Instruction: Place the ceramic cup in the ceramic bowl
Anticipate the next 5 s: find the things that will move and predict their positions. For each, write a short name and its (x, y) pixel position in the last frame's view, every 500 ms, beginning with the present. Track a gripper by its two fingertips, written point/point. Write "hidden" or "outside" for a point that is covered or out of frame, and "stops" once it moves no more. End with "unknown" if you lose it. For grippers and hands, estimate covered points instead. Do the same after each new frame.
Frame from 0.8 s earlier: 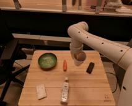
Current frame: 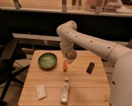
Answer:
white ceramic cup: (71, 57) (65, 56) (61, 55) (58, 54) (54, 54) (52, 55) (51, 56) stops
robot's right gripper: (65, 59)/(65, 59) (60, 59)/(59, 58) (57, 58)/(56, 58) (53, 57)/(52, 57) (49, 58)/(49, 58) (48, 59)/(47, 59) stops

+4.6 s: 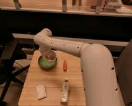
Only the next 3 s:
white ceramic cup: (51, 56) (51, 56) (51, 56) (51, 56) (50, 58) (49, 60) (49, 61)
robot's right gripper: (47, 60)/(46, 60) (48, 60)/(46, 59) (49, 60)/(45, 59) (49, 60)/(45, 59) (52, 61)/(42, 58) (51, 61)/(44, 58) (53, 61)/(42, 57)

